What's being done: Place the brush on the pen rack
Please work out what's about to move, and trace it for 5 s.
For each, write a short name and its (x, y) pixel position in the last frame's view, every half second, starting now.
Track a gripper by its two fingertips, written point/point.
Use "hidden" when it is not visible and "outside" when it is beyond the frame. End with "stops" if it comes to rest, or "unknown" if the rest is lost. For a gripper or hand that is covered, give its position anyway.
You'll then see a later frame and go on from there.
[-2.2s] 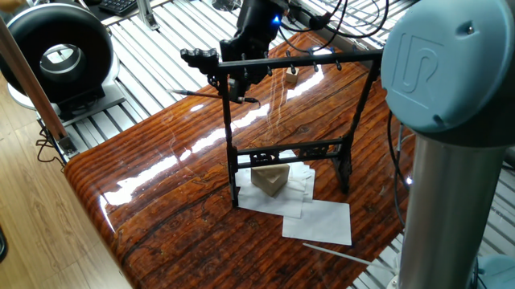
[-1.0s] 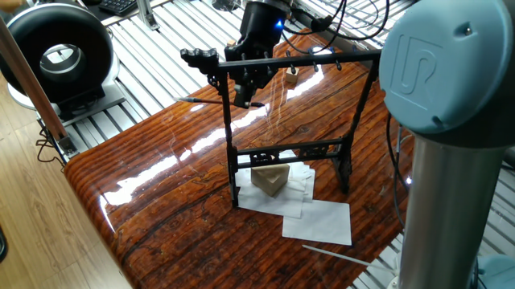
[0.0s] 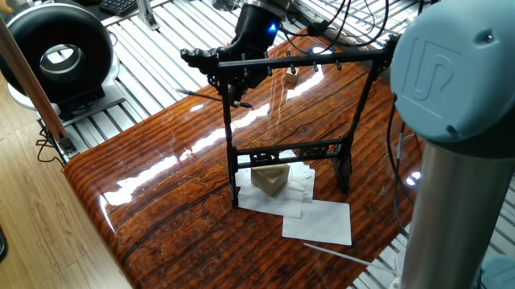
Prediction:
calligraphy brush: (213, 97) (210, 92) (214, 81) (214, 72) (212, 66) (211, 64) (211, 63) (211, 62) (210, 59) (209, 55) (209, 51)
gripper: (231, 105)/(231, 105) (225, 101)/(226, 101) (233, 85)/(233, 85) (229, 73)/(230, 73) (224, 67)/(225, 67) (222, 63)/(223, 64) (222, 62)/(223, 62) (222, 58)/(222, 59) (221, 53)/(221, 53) (221, 50)/(221, 50) (219, 46)/(220, 46)

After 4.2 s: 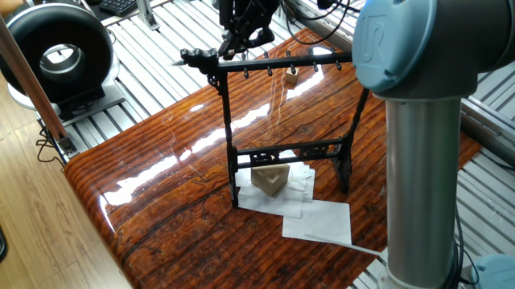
calligraphy brush: (209, 57) (209, 53) (209, 50) (209, 47) (209, 47) (208, 47) (209, 47) stops
gripper: (220, 52)/(221, 52) (220, 49)/(221, 50) (219, 45)/(219, 45) (218, 42)/(219, 42) (219, 42)/(219, 42) (219, 43)/(219, 44) (218, 44)/(219, 45) (226, 41)/(226, 41) (225, 39)/(225, 39) (223, 41)/(223, 42) (225, 44)/(225, 44)

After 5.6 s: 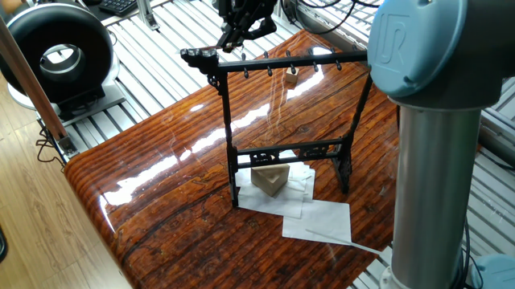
gripper: (220, 47)/(221, 47) (218, 50)/(218, 50) (217, 50)/(217, 50) (216, 43)/(217, 44) (218, 41)/(219, 41) (220, 42)/(220, 42) (220, 42)/(220, 42) (220, 44)/(221, 45) (223, 47)/(223, 47) (229, 50)/(229, 51) (230, 51)/(231, 51)

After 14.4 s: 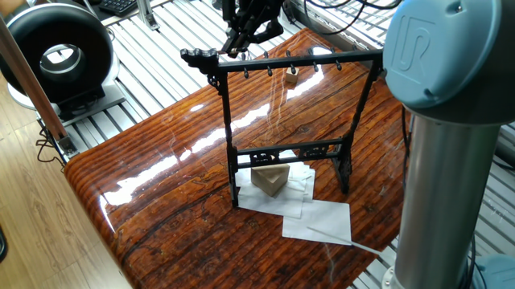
calligraphy brush: (216, 53) (214, 52) (213, 51) (212, 50) (211, 49) (210, 48) (208, 44) (209, 42) (210, 42) stops
gripper: (228, 54)/(229, 54) (230, 54)/(230, 54) (227, 53)/(228, 53) (225, 53)/(226, 53) (224, 52)/(225, 52) (222, 50)/(222, 50) (219, 47)/(219, 48) (220, 45)/(220, 45) stops

